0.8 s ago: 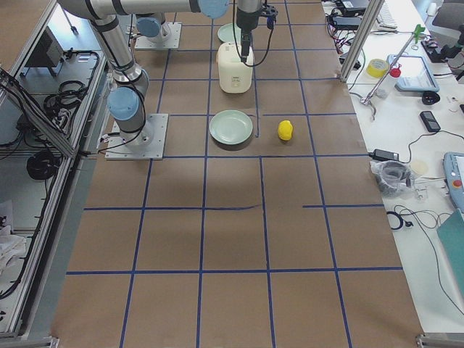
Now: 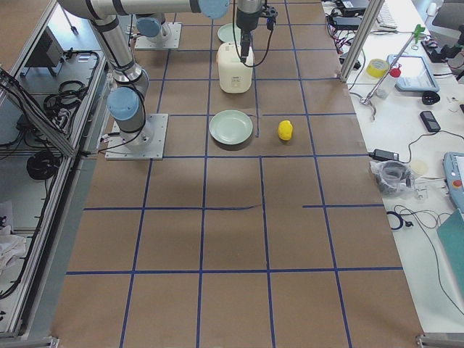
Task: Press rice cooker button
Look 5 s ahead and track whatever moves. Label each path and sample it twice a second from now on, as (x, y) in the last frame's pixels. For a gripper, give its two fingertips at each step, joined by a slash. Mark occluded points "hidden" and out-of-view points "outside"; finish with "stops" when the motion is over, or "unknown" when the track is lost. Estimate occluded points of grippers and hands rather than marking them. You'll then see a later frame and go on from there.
black robot gripper: (243, 62)/(244, 62) (242, 60)/(244, 60) (242, 59)/(243, 59) (240, 55)/(241, 55) (238, 52)/(239, 52) (236, 52)/(238, 52) (235, 55)/(237, 55) (234, 58)/(236, 58) stops

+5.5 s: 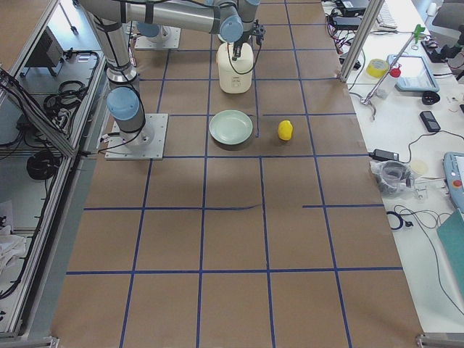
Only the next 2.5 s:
cream rice cooker lid: (236, 54) (235, 43) (234, 32) (233, 28) stops
black robot gripper: (234, 60)/(236, 60) (241, 56)/(242, 56) (247, 52)/(248, 52) (251, 54)/(253, 54) (252, 60)/(253, 60) (252, 60)/(253, 60)

